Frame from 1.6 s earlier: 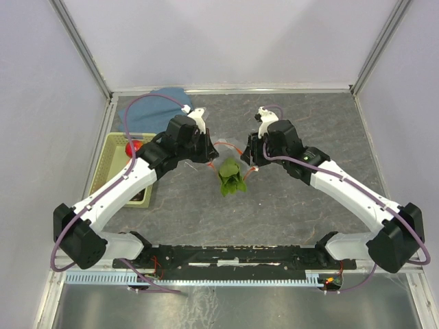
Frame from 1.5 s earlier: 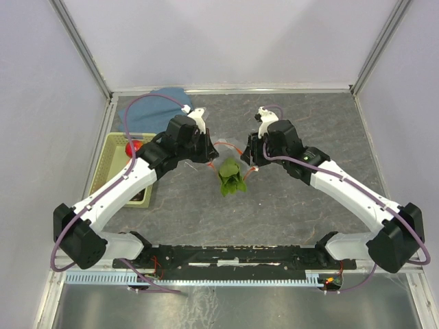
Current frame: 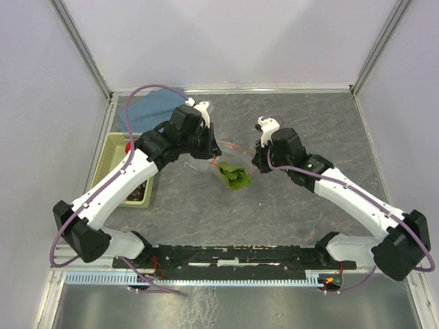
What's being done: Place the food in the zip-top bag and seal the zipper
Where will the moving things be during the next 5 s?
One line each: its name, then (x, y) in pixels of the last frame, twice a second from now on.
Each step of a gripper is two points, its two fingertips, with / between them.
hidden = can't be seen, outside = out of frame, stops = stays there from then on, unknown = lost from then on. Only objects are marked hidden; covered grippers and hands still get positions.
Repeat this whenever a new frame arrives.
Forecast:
clear zip-top bag: (230, 162) (235, 162) (240, 162) (248, 163) (256, 163) (263, 164) (258, 164) (253, 164) stops
green leafy vegetable: (234, 175) (236, 174) (237, 172) (243, 172) (250, 171) (255, 171) (252, 171) (248, 171) stops
robot's left gripper: (220, 153)/(220, 153) (218, 151)/(218, 151) (222, 155)/(222, 155) (228, 156)/(228, 156) (230, 150)/(230, 150) (213, 156)/(226, 158) (176, 153)/(194, 149) (130, 155)/(151, 143) (126, 168)/(145, 157) (129, 169)/(147, 160) (133, 170)/(148, 163)
robot's right gripper: (253, 160)/(253, 160) (266, 149)/(266, 149) (267, 152)/(267, 152) (275, 149)/(275, 149) (280, 145)/(280, 145) (275, 147)/(275, 147) (267, 145)/(267, 145) (260, 146)/(260, 146) (258, 148)/(258, 148) stops

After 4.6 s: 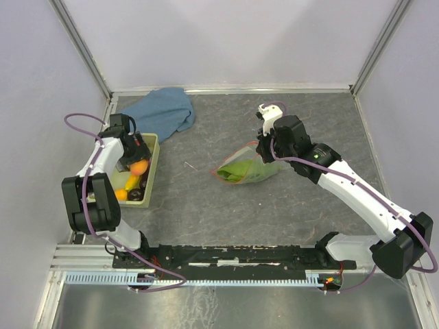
clear zip-top bag: (251, 164) (251, 164) (251, 165) (252, 165) (253, 165) (255, 165) (256, 169) (254, 168) (251, 168) (247, 166) (238, 158)
green leafy vegetable: (247, 171) (247, 171) (247, 171) (248, 171) (248, 171) (250, 172) (251, 176) (247, 176) (244, 175) (239, 171) (226, 161)
orange peach: (139, 167) (139, 166) (150, 157) (191, 161) (228, 164) (234, 164) (239, 165) (248, 171) (246, 170) (245, 168) (244, 165)
robot's left gripper: (129, 169)/(147, 160) (133, 170)/(148, 162) (143, 155)/(158, 148) (187, 160)/(201, 158) (222, 167)/(235, 170) (228, 166)/(242, 168) (232, 165)/(248, 166) (230, 163)/(248, 165) (200, 164)/(218, 163) (202, 169)/(207, 168) (202, 150)/(202, 150)
robot's right gripper: (258, 148)/(258, 148) (257, 149)/(257, 149) (257, 150)/(257, 150) (258, 150)/(258, 150) (256, 151)/(256, 151) (252, 154)/(252, 154) (250, 155)/(250, 155) (250, 155)/(250, 155) (250, 153)/(250, 153) (250, 154)/(250, 154) (260, 152)/(260, 152)

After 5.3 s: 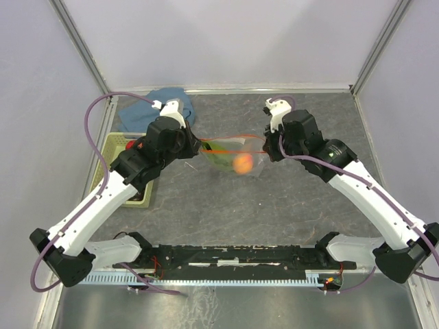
clear zip-top bag: (233, 154) (231, 155) (228, 156) (227, 156) (226, 155) (234, 159) (239, 162) stops
green leafy vegetable: (219, 156) (214, 160) (209, 164) (213, 161) (216, 159) (225, 165) (230, 169) stops
orange peach: (243, 163) (237, 166) (232, 169) (238, 168) (245, 167) (255, 161) (261, 158) stops
robot's left gripper: (200, 142)/(200, 142) (204, 152)/(204, 152) (202, 142)/(202, 142) (199, 147)/(199, 147) (191, 145)/(191, 145) (187, 151)/(195, 150) (153, 147)/(172, 139) (126, 159)/(144, 148) (124, 151)/(141, 139) (130, 157)/(145, 147) (128, 153)/(143, 143)
robot's right gripper: (265, 147)/(265, 147) (261, 149)/(261, 149) (262, 145)/(262, 145) (254, 150)/(254, 150) (256, 143)/(256, 143) (255, 140)/(255, 140) (254, 139)/(254, 139) (255, 143)/(255, 143) stops

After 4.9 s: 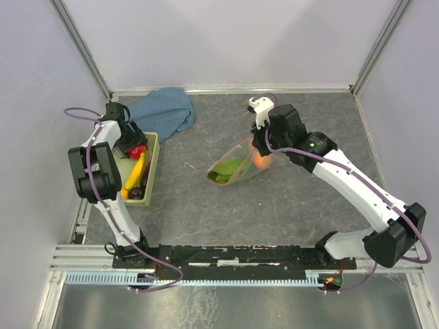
clear zip-top bag: (239, 162) (239, 162) (238, 162) (238, 162) (239, 162) (241, 161) (244, 159) (248, 164) (247, 165) (244, 166) (242, 168)
green leafy vegetable: (230, 169) (230, 169) (229, 169) (229, 169) (230, 169) (232, 167) (236, 165) (239, 171) (237, 171) (232, 171) (229, 172)
orange peach: (261, 160) (261, 160) (261, 160) (261, 160) (261, 161) (262, 162) (264, 164) (269, 170) stops
red apple: (137, 149) (156, 150) (177, 151) (197, 153) (221, 155) (226, 157) (220, 158) (231, 160) (245, 167) (248, 167) (250, 168)
robot's left gripper: (130, 156)/(145, 146) (128, 140)/(145, 129) (162, 152)/(179, 145) (196, 151)/(211, 150) (222, 155)/(237, 157) (217, 156)/(234, 156) (214, 161)/(230, 157) (224, 163)/(240, 159) (222, 163)/(240, 159) (200, 158)/(221, 153) (145, 163)/(166, 152)
robot's right gripper: (254, 142)/(254, 142) (253, 143)/(253, 143) (251, 143)/(251, 143) (249, 143)/(249, 143) (248, 145)/(248, 145) (249, 147)/(249, 147) (247, 149)/(247, 149) (245, 151)/(245, 151) (245, 151)/(245, 151) (244, 150)/(244, 150) (248, 153)/(248, 153)

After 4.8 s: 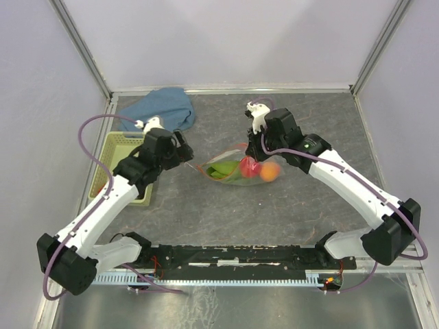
yellow banana: hidden (136, 172) (136, 172) (135, 171) (134, 164) (131, 155) (141, 147) (180, 154) (211, 169) (216, 175) (216, 174)
robot's left gripper: (168, 159)/(189, 150) (126, 167)/(146, 155) (127, 176)/(145, 167) (125, 178)/(141, 169) (132, 173)/(141, 169) (127, 165)/(135, 161) (137, 148)/(145, 144) (180, 149)/(188, 148) (215, 155)/(223, 159) (213, 168)/(220, 172) (211, 165)/(219, 170)

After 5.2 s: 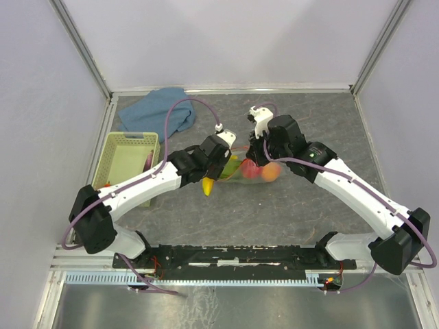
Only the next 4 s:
clear zip-top bag: (247, 167) (247, 168) (251, 172) (250, 172) (249, 173) (249, 172) (250, 172) (251, 173) (253, 174)
green leafy vegetable: (233, 170) (234, 171) (238, 175) stops
orange peach: (271, 171) (270, 174) (271, 180) stops
yellow banana: (216, 173) (222, 169) (228, 166) (228, 168) (228, 170) (230, 170) (231, 169) (234, 167) (236, 166)
robot's left gripper: (210, 165)/(218, 169) (217, 161)/(225, 166) (227, 159)/(234, 164) (227, 161)/(237, 170) (214, 160)/(228, 168) (203, 175)/(213, 178) (209, 178)/(212, 178) (214, 169)/(216, 170) (228, 165)/(229, 166)

